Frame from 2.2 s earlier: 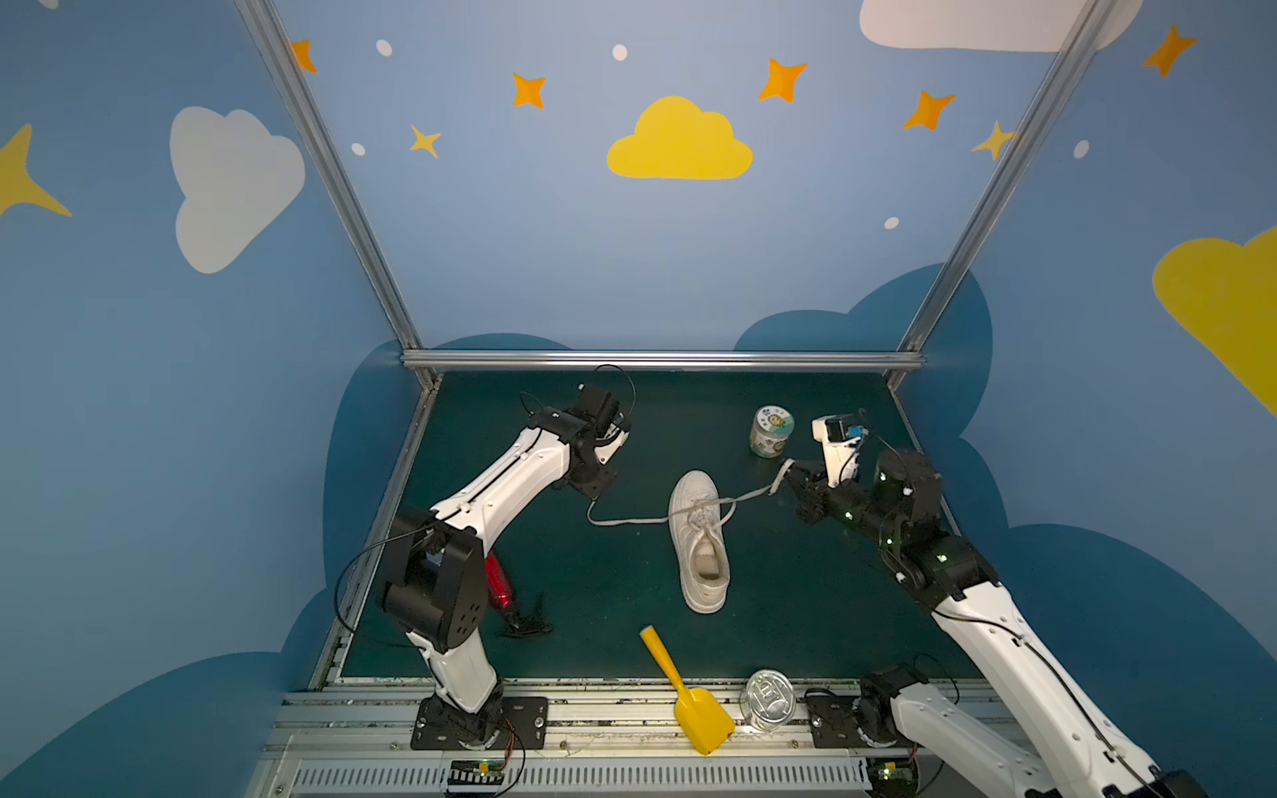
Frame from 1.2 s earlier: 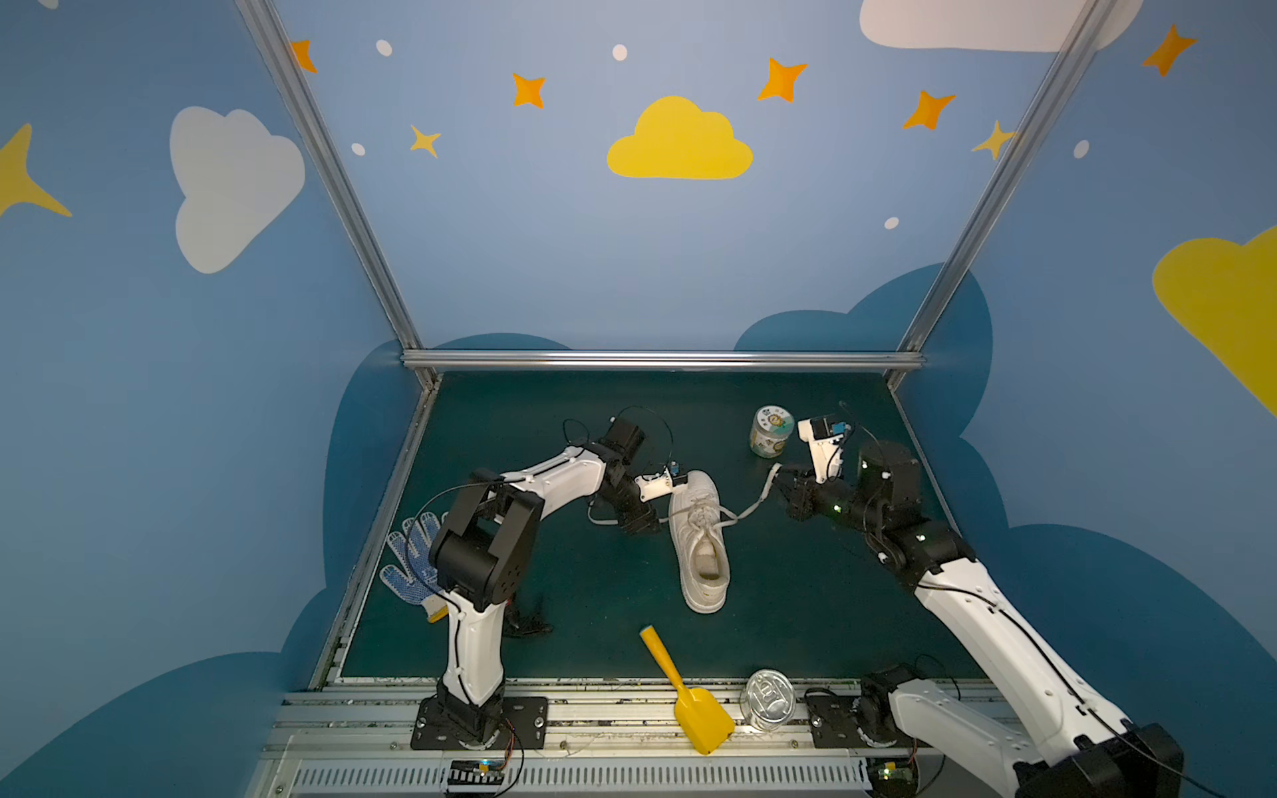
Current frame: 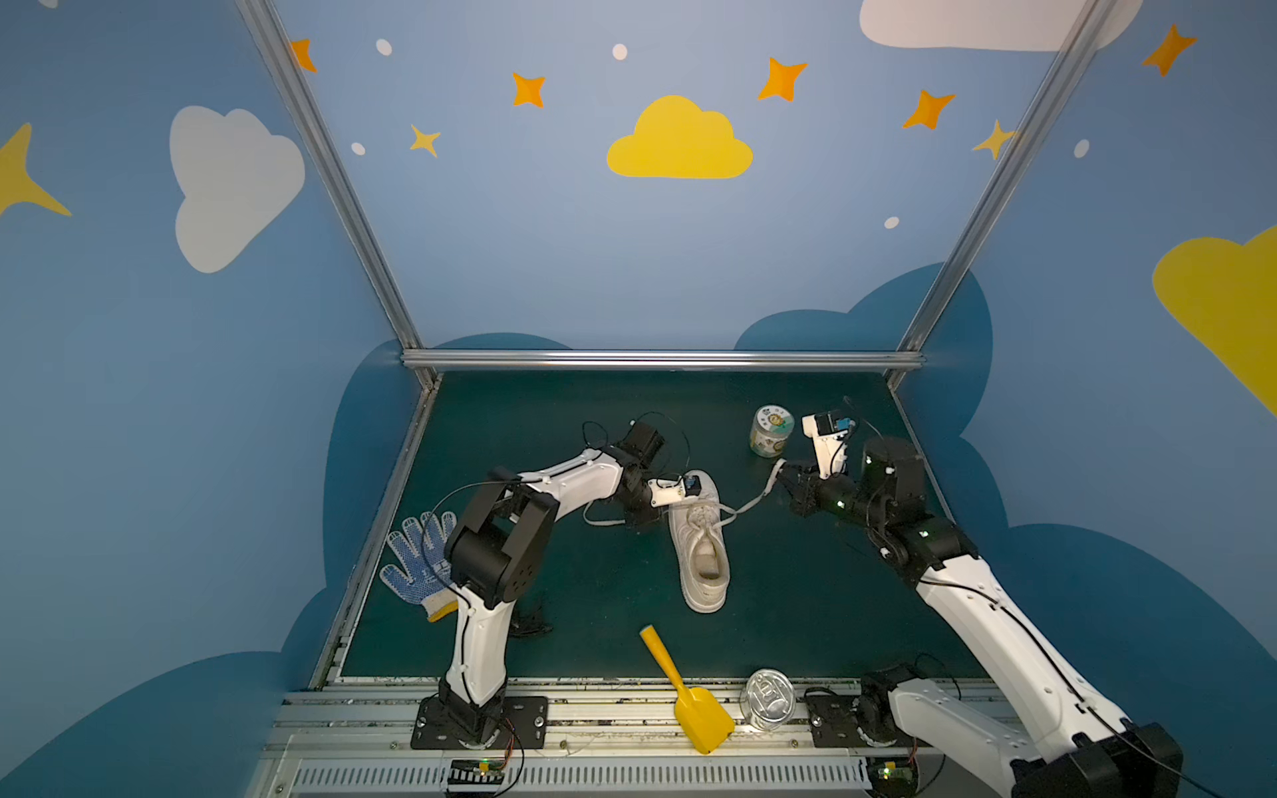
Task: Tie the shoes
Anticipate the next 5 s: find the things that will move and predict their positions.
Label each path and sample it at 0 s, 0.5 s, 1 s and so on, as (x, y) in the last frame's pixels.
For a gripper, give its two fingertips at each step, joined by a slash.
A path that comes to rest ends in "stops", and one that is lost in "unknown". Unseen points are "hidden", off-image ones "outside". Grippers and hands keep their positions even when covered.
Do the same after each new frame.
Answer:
white shoelace: (706, 511) (706, 499) (712, 507) (722, 519) (724, 527) (720, 529) (720, 531) (720, 532) (720, 533) (703, 530) (688, 525)
left gripper: (657, 529)/(663, 517) (641, 499)/(645, 491) (618, 512)/(622, 503) (597, 525)/(601, 517) (590, 527)/(594, 519) (578, 537)/(584, 529) (575, 541)/(581, 533) (585, 544)/(592, 536) (595, 547)/(603, 539) (580, 563)/(601, 546) (569, 559)/(587, 539)
right gripper: (778, 467)/(778, 473) (802, 463)/(802, 469) (835, 487)/(835, 493) (866, 517)/(866, 523) (884, 530)/(884, 536) (889, 543)/(889, 549) (892, 553)/(892, 559) (874, 515)/(874, 521) (856, 477)/(856, 483) (772, 450)/(772, 456) (700, 433)/(700, 439)

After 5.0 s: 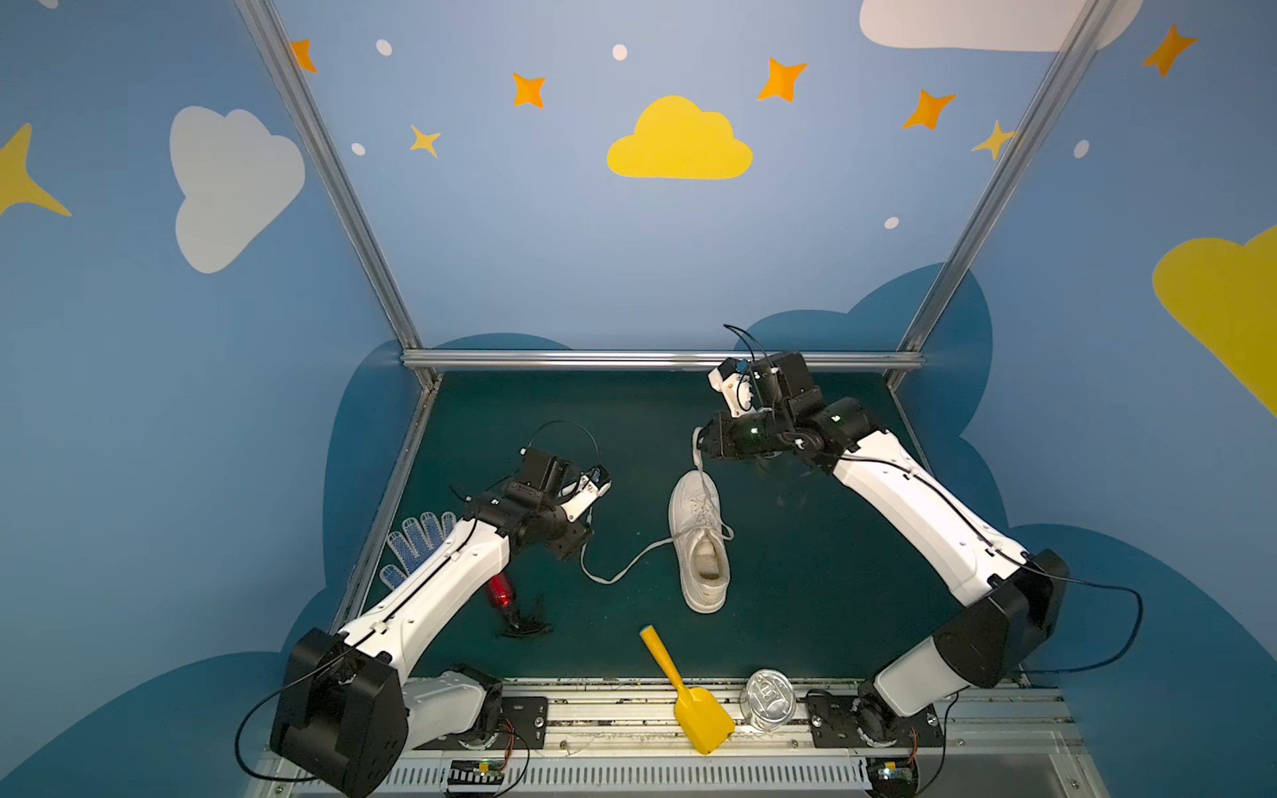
white shoelace: (688, 525) (679, 528) (670, 532) stops
left gripper: (569, 559)/(587, 539) (565, 562)/(584, 541) (562, 566)/(581, 543) (562, 570)/(582, 546) (583, 574)/(603, 551) (613, 561)/(635, 541) (623, 539)/(643, 525) (629, 535)/(646, 523) (628, 535)/(642, 524) (622, 537)/(633, 527) (616, 538)/(626, 529)
right gripper: (700, 433)/(700, 439) (671, 449)/(675, 454) (642, 466)/(651, 469) (625, 475)/(637, 476) (659, 462)/(676, 460) (714, 469)/(736, 475) (724, 489)/(746, 493) (725, 501)/(747, 505) (723, 514)/(744, 519) (722, 524)/(742, 530) (721, 527)/(742, 533)

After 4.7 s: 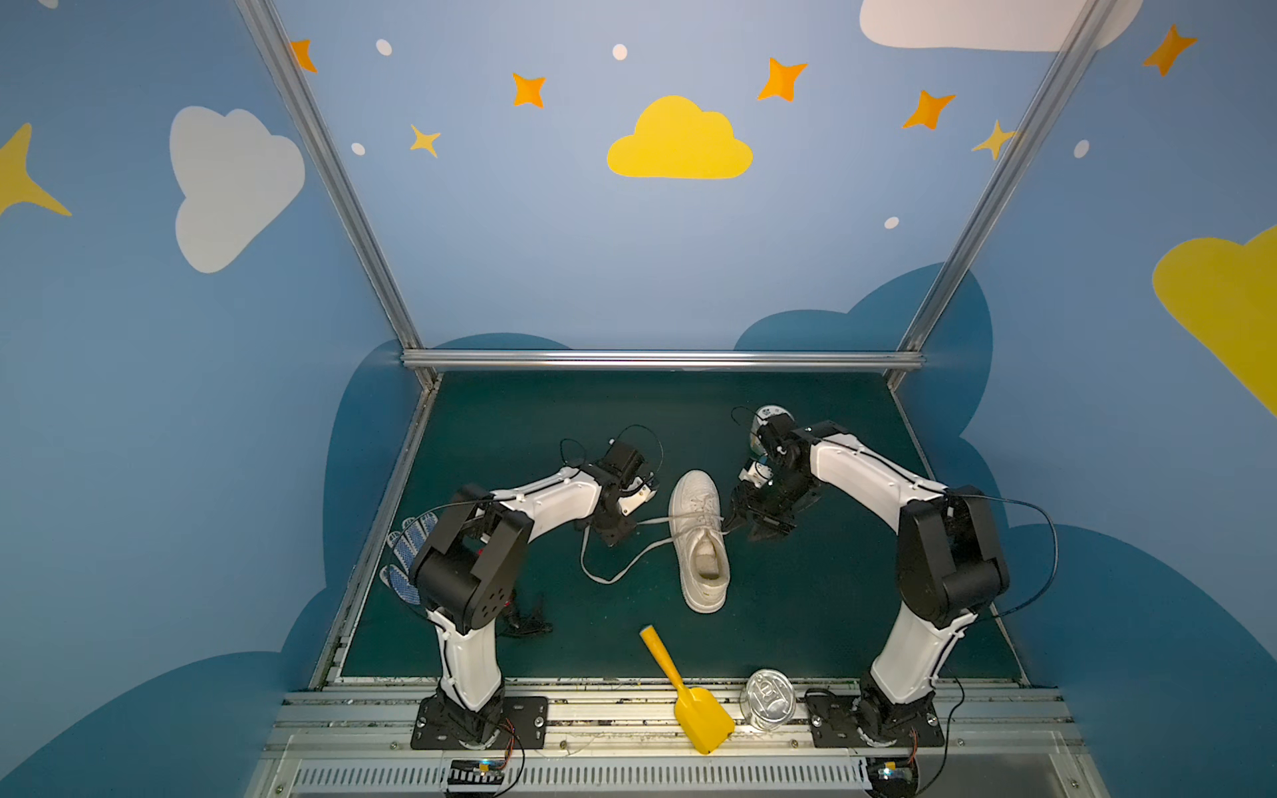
left gripper: (619, 539)/(629, 529) (614, 537)/(624, 530) (615, 548)/(631, 534) (634, 570)/(654, 551) (646, 571)/(666, 551) (652, 567)/(670, 551) (650, 571)/(666, 556) (647, 577)/(661, 563) (653, 561)/(665, 549) (667, 531)/(675, 520) (674, 519)/(682, 509)
right gripper: (722, 527)/(742, 533) (721, 527)/(742, 533) (723, 519)/(744, 527) (731, 512)/(754, 523) (737, 511)/(761, 523) (740, 512)/(764, 526) (740, 514)/(764, 527) (740, 515)/(764, 528) (739, 513)/(762, 526) (734, 505)/(753, 514) (713, 502)/(729, 513)

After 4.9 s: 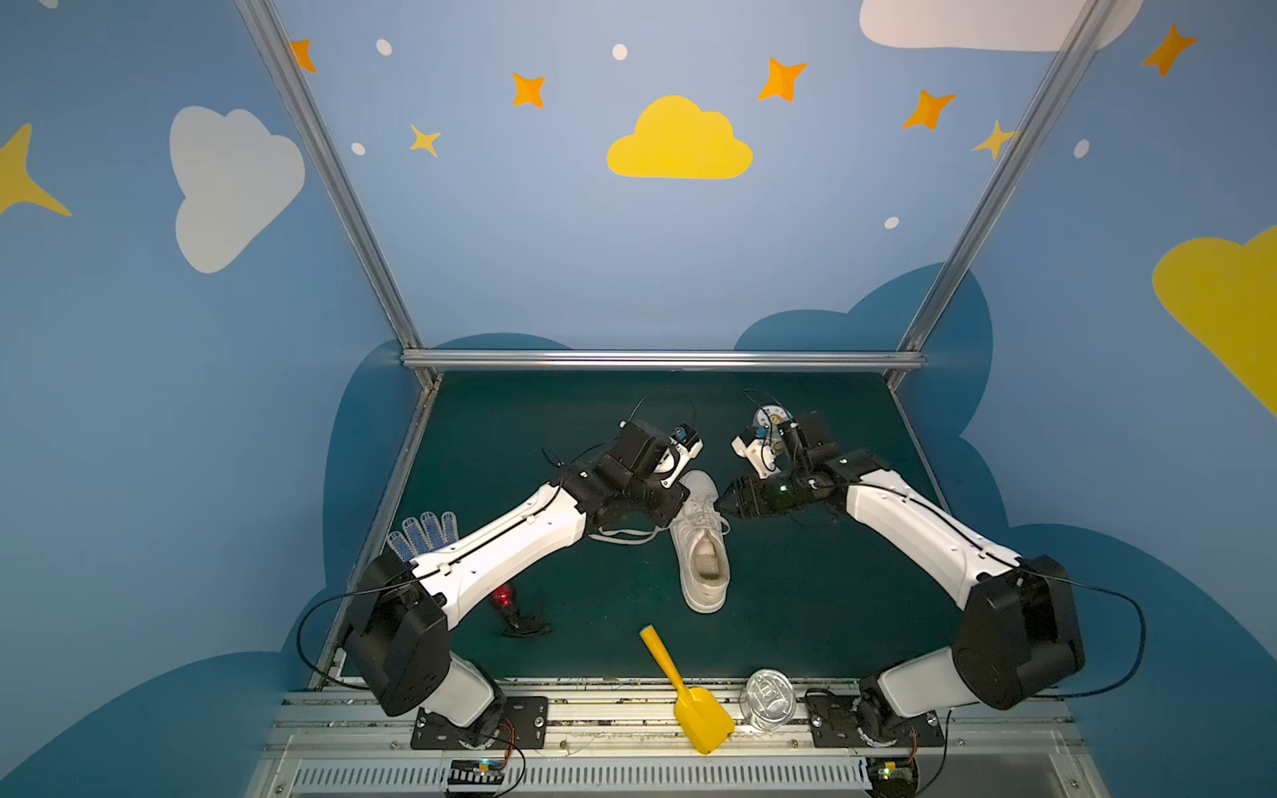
left gripper: (674, 519)/(682, 509) (672, 519)/(680, 509) (669, 522)/(677, 512) (665, 531)/(673, 521) (656, 541)/(666, 531) (647, 552)/(660, 541) (641, 560)/(655, 548) (645, 559)/(658, 545) (662, 543)/(676, 530) (680, 528)/(694, 515) (698, 513)/(714, 499)
right gripper: (716, 503)/(732, 513) (700, 499)/(716, 513) (687, 496)/(703, 512) (688, 492)/(703, 508) (703, 489)/(719, 505) (719, 485)/(735, 501) (733, 483)/(749, 499) (738, 483)/(754, 499) (743, 482)/(760, 499) stops

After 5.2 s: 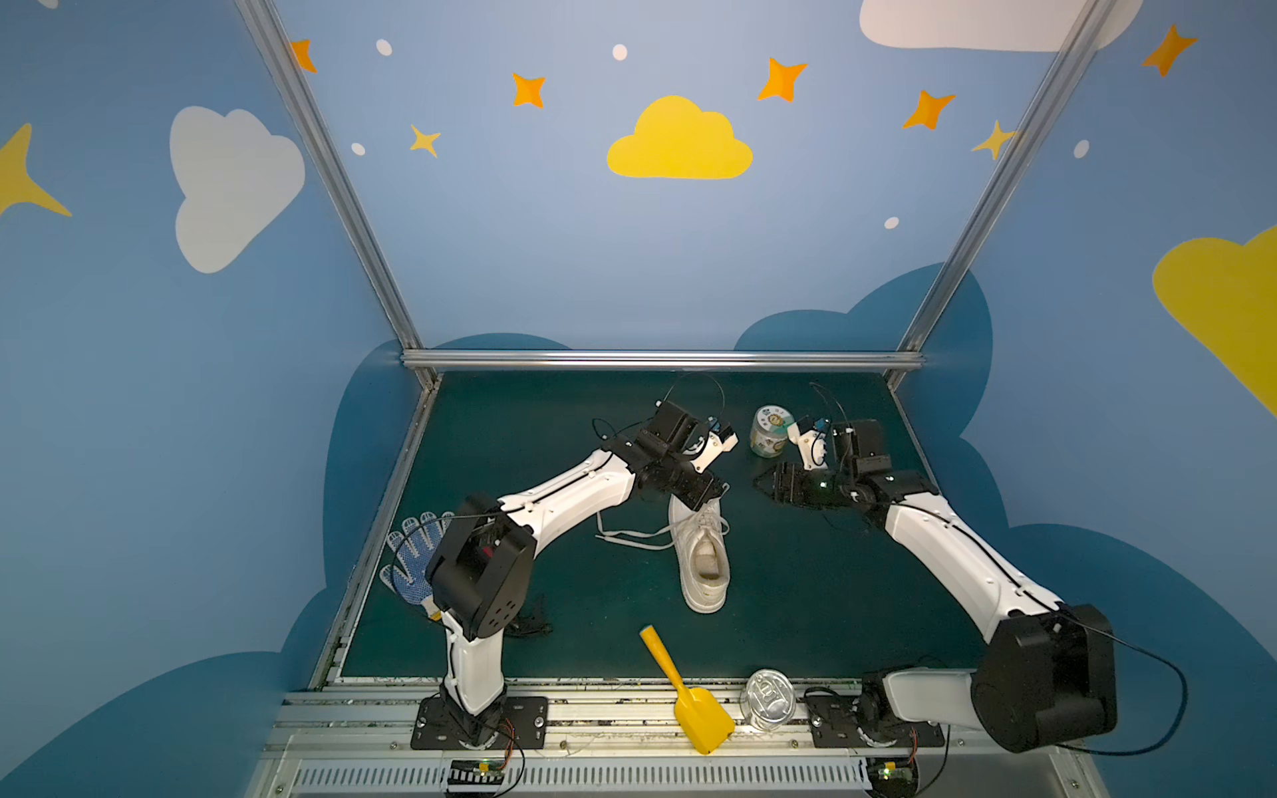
left gripper: (706, 507)/(724, 491) (712, 523)/(728, 513) (714, 517)/(730, 507) (683, 523)/(698, 512) (651, 528)/(665, 517) (654, 531)/(666, 521) (664, 531)/(675, 521) (666, 527)/(676, 518) stops
right gripper: (752, 481)/(770, 499) (754, 481)/(772, 499) (754, 481)/(772, 499) (761, 484)/(778, 501) (768, 487)/(784, 504) (770, 491)/(786, 507) (771, 492)/(787, 508) (761, 507)/(777, 521) (743, 523)/(758, 536) (730, 531)/(742, 542) (723, 526)/(731, 537)

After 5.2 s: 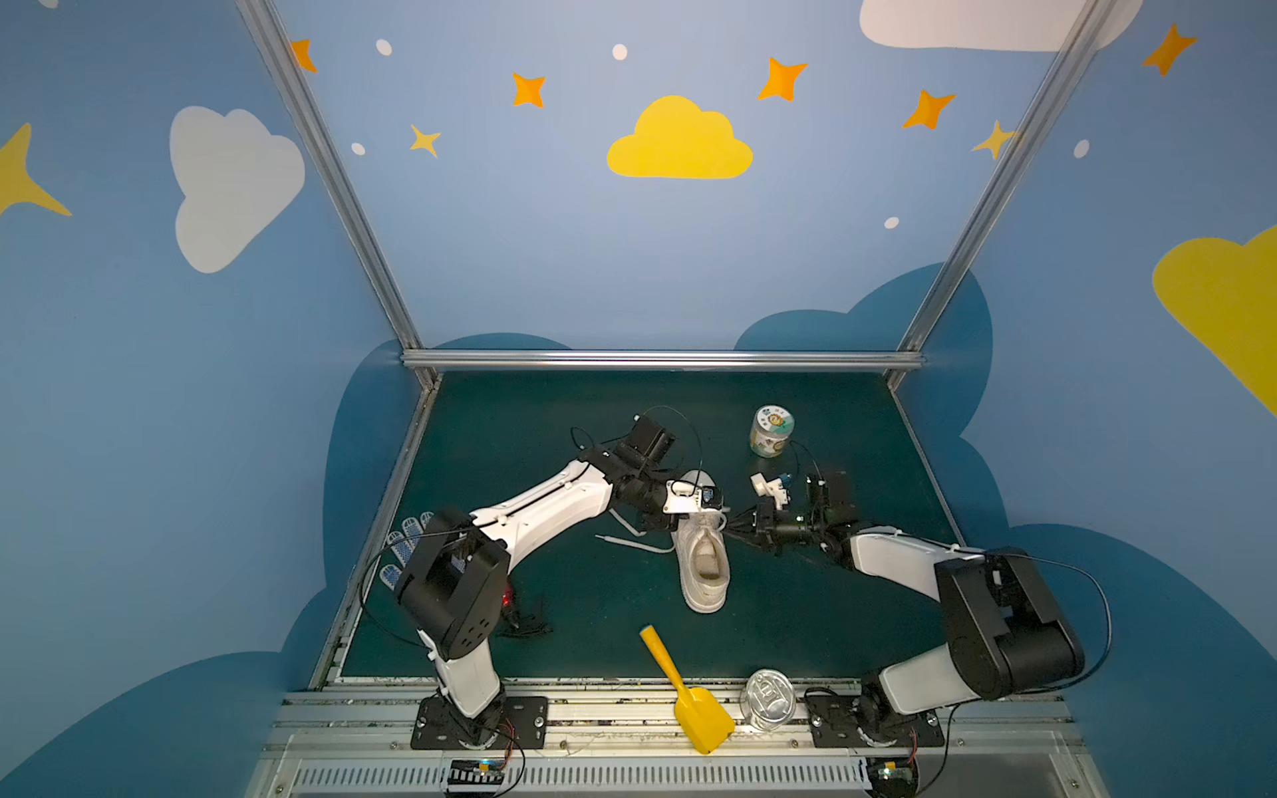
left gripper: (676, 527)/(686, 519) (678, 529)/(688, 521) (679, 529)/(689, 521) (682, 529)/(692, 521) (687, 531)/(697, 523) (691, 531)/(702, 523) (695, 531)/(705, 523) (696, 530)/(706, 522) (691, 527)/(701, 519) (672, 521)/(684, 513) (696, 507)/(710, 499)

